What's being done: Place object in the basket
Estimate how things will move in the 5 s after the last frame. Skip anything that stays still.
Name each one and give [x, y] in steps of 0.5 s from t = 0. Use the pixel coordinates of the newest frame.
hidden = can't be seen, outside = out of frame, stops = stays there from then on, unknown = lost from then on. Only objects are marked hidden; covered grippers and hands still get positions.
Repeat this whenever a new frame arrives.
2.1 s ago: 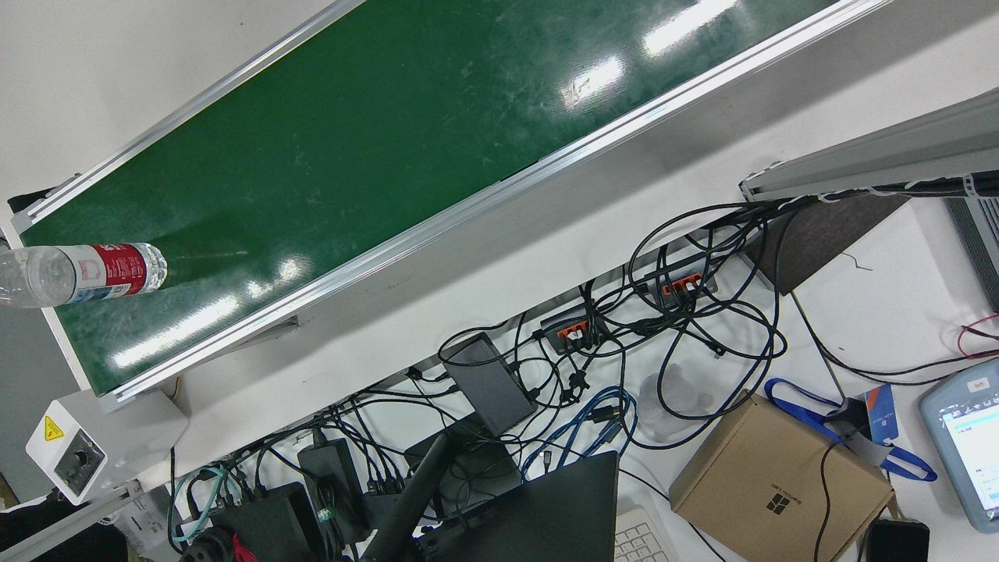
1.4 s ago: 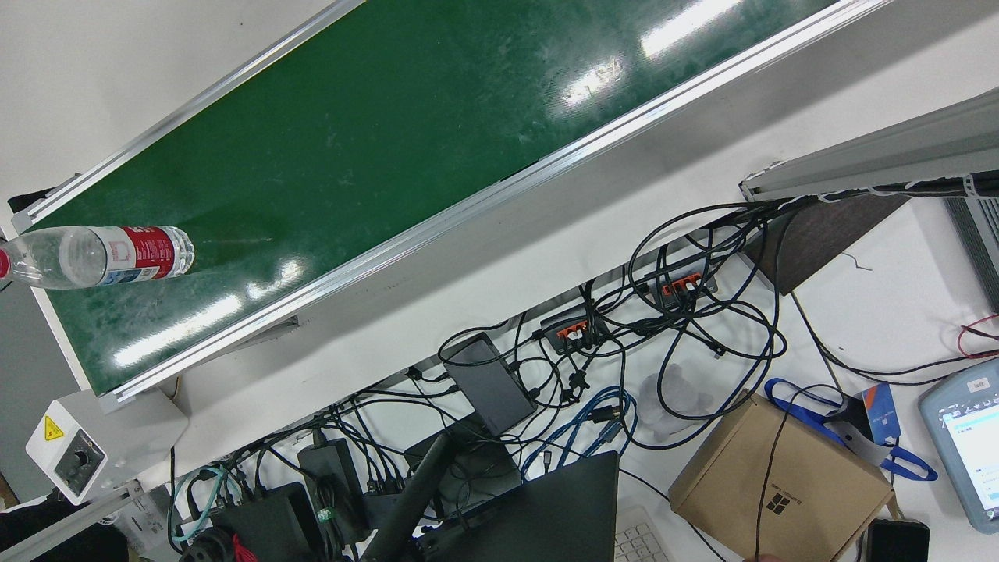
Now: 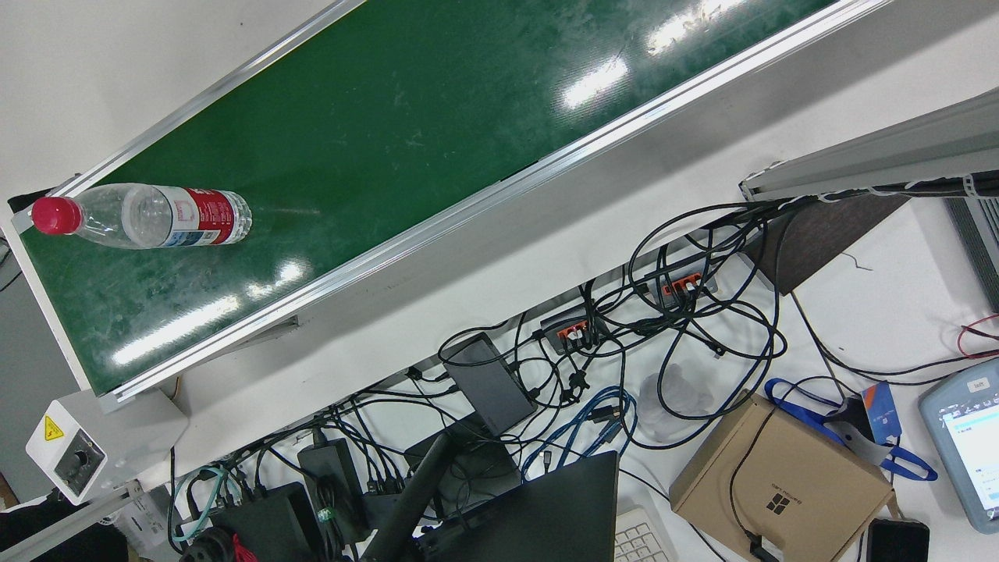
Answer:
clear water bottle with red cap: [150, 215] [172, 202] [194, 188] [216, 175] [243, 158] [271, 142] [300, 123] [329, 105] [356, 88] [379, 74] [407, 60]

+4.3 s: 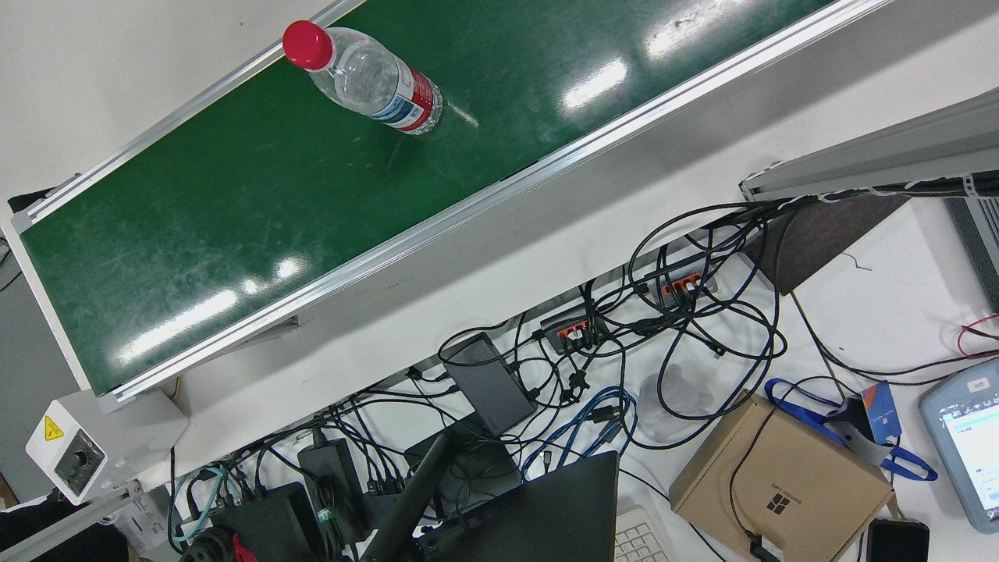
clear water bottle with red cap: [370, 78] [398, 64] [427, 51] [458, 35] [497, 12] [533, 5] [569, 0] [605, 0] hidden hidden hidden

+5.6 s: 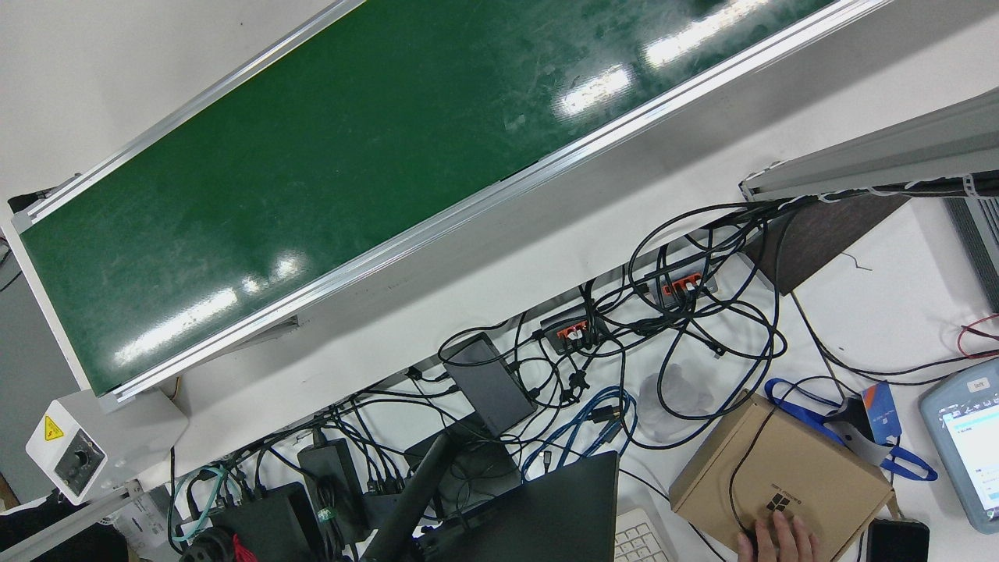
thin black cable with plug: [748, 453] [783, 472] [818, 492] [815, 482] [812, 473] stops

